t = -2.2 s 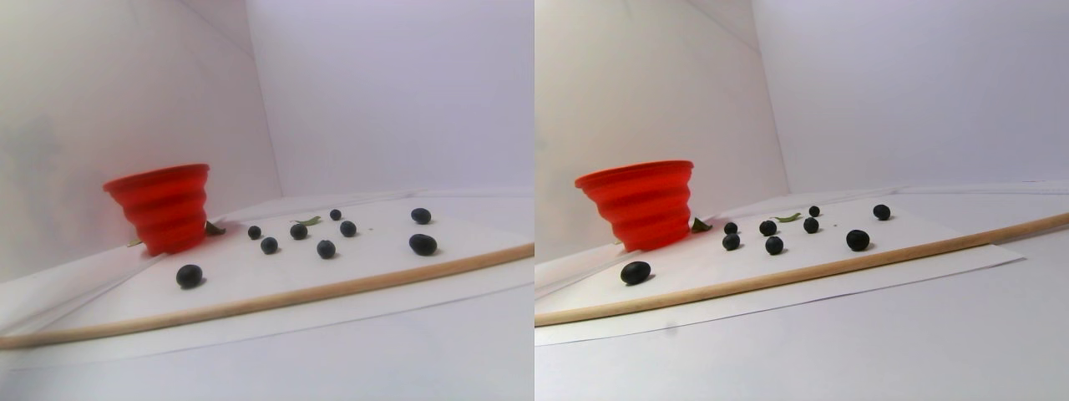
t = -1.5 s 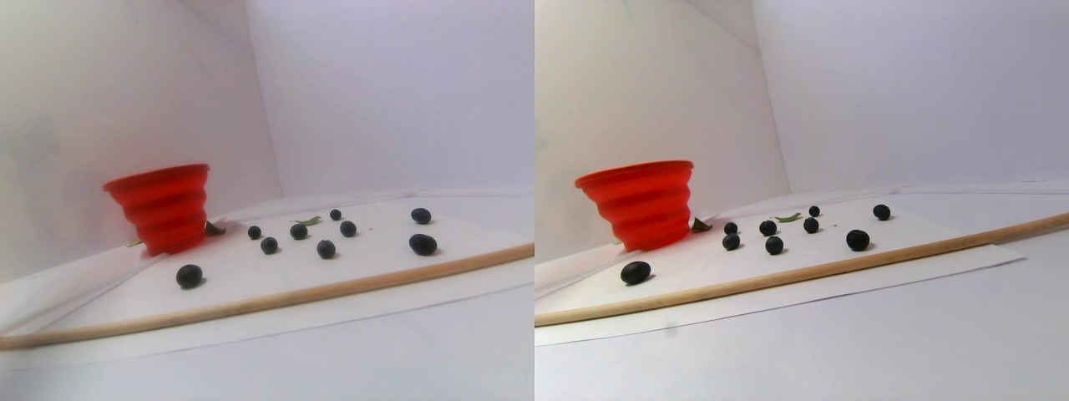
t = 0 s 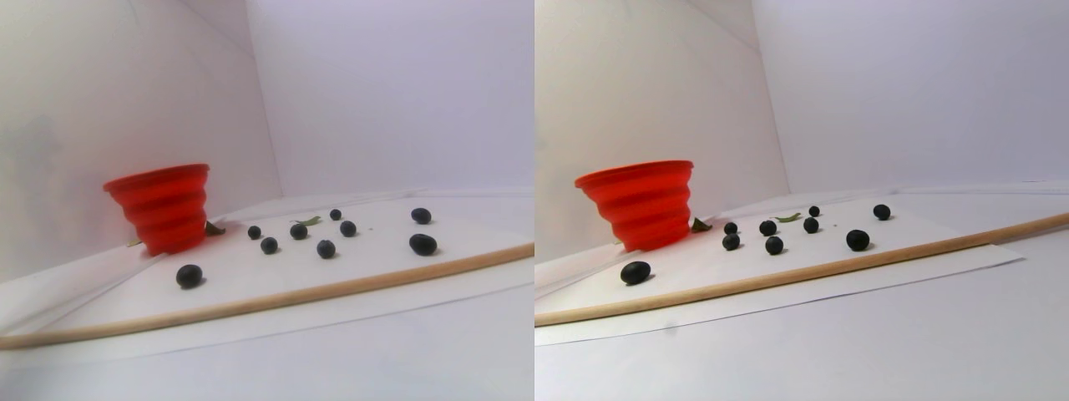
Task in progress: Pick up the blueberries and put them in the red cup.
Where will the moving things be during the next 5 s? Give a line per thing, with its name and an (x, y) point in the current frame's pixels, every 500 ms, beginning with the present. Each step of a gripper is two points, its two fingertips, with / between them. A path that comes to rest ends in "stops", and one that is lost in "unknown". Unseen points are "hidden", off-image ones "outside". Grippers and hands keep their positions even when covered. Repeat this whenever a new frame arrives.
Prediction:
black gripper with pink fingertips: outside outside outside outside outside outside (266, 95)/(307, 92) (274, 126)/(313, 122) (282, 157)/(319, 152) (287, 184)/(323, 179) (295, 214)/(332, 207)

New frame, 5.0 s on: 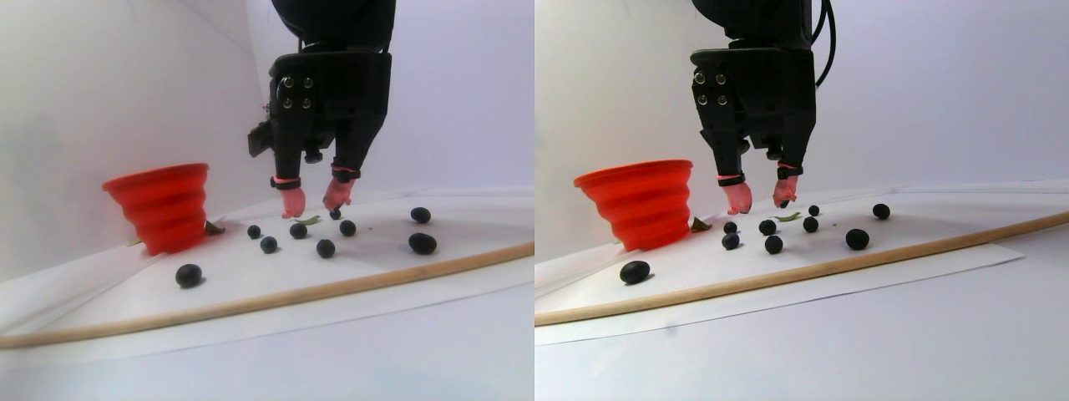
dark blueberry: (326, 249) (326, 249) (326, 249) (326, 249) (323, 239) (319, 230) (307, 213) (279, 188) (249, 167) (220, 149) (194, 135)
black gripper with pink fingertips: (296, 216)/(332, 209) (298, 230)/(335, 222) (301, 244)/(338, 236) (304, 259)/(341, 249) (305, 248)/(336, 238) (305, 237)/(332, 227) (296, 219)/(318, 210) (269, 190)/(290, 184) (239, 168)/(260, 164) (210, 151)/(230, 148) (184, 135)/(204, 133)

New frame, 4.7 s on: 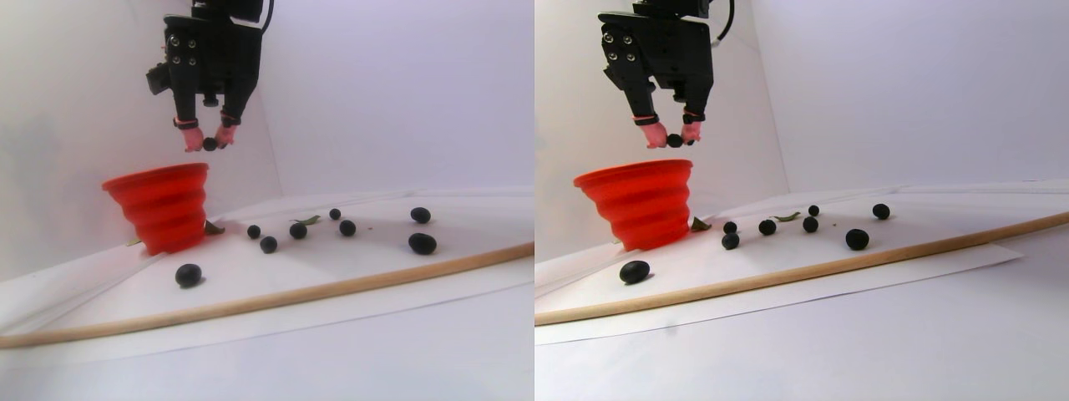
dark blueberry: (209, 144) (184, 129) (167, 135) hidden hidden hidden hidden hidden hidden hidden hidden
black gripper with pink fingertips: (199, 145)/(219, 142) (174, 129)/(194, 127) (159, 135)/(177, 134) (163, 141)/(186, 139) (167, 148)/(194, 143) (177, 151)/(206, 146) (196, 153)/(224, 148) (212, 155)/(241, 150) (225, 163)/(253, 157) (229, 185)/(259, 179) (230, 209)/(264, 202)

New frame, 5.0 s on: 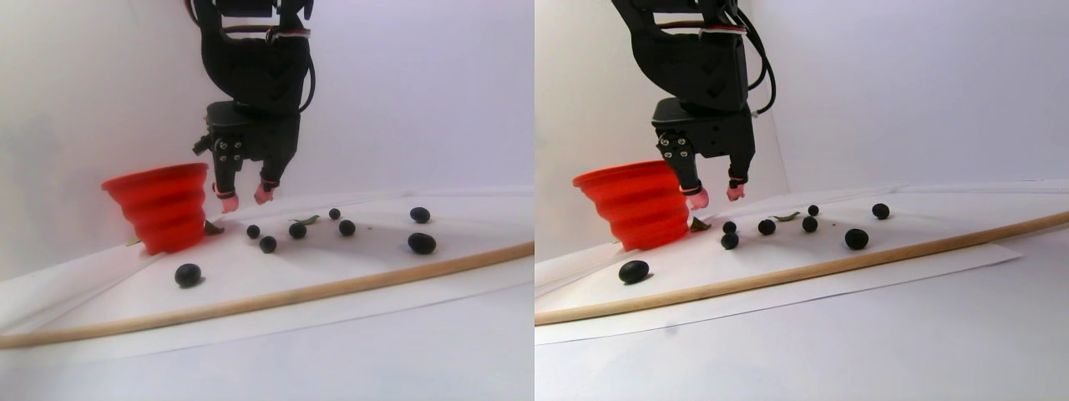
dark blueberry: (254, 232) (254, 232) (254, 232) (254, 232) (254, 232) (254, 232) (255, 231) (256, 230) (257, 222) (257, 206) (256, 189)
black gripper with pink fingertips: (230, 209)/(264, 202) (234, 222)/(264, 212) (235, 228)/(264, 218) (236, 234)/(265, 224) (237, 238)/(266, 228) (239, 239)/(266, 229) (244, 238)/(266, 228) (246, 236)/(266, 226) (247, 227)/(267, 219) (247, 211)/(267, 202) (246, 193)/(266, 185)

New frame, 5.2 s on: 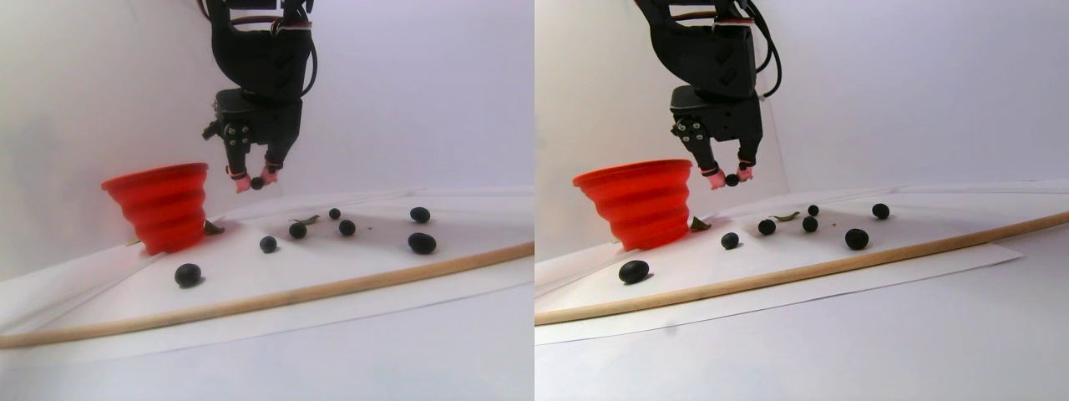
dark blueberry: (256, 182) (234, 167) (220, 152) (199, 142) hidden hidden hidden hidden hidden hidden hidden
black gripper with pink fingertips: (246, 185)/(266, 179) (224, 170)/(244, 164) (209, 154)/(230, 149) (189, 144)/(209, 142) (172, 143)/(194, 141) (162, 146)/(187, 143) (151, 148)/(180, 145) (163, 145)/(191, 143) (185, 142)/(212, 140) (200, 142)/(227, 138) (215, 144)/(242, 139)

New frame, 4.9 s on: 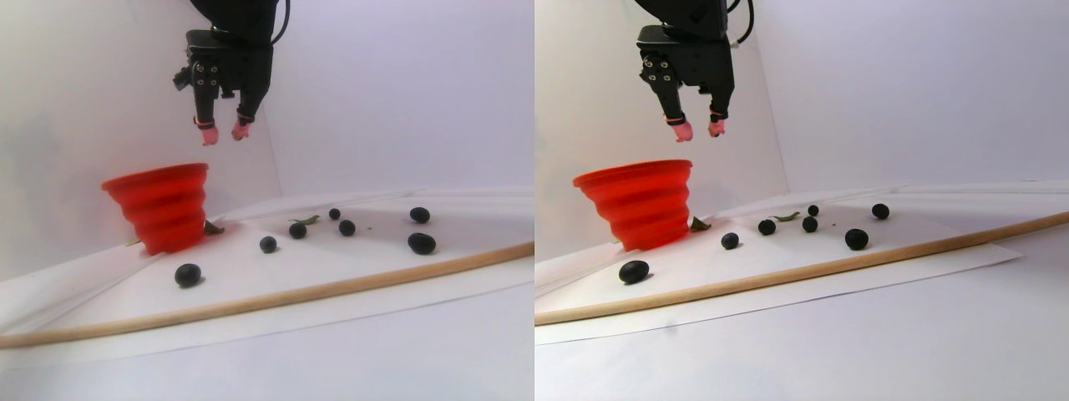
black gripper with pink fingertips: (212, 142)/(239, 137) (228, 152)/(254, 145) (242, 162)/(268, 155) (255, 173)/(282, 165) (268, 183)/(295, 175) (274, 200)/(302, 190) (277, 217)/(307, 207) (280, 223)/(311, 212) (280, 230)/(311, 219) (281, 237)/(311, 225) (282, 239)/(311, 227)

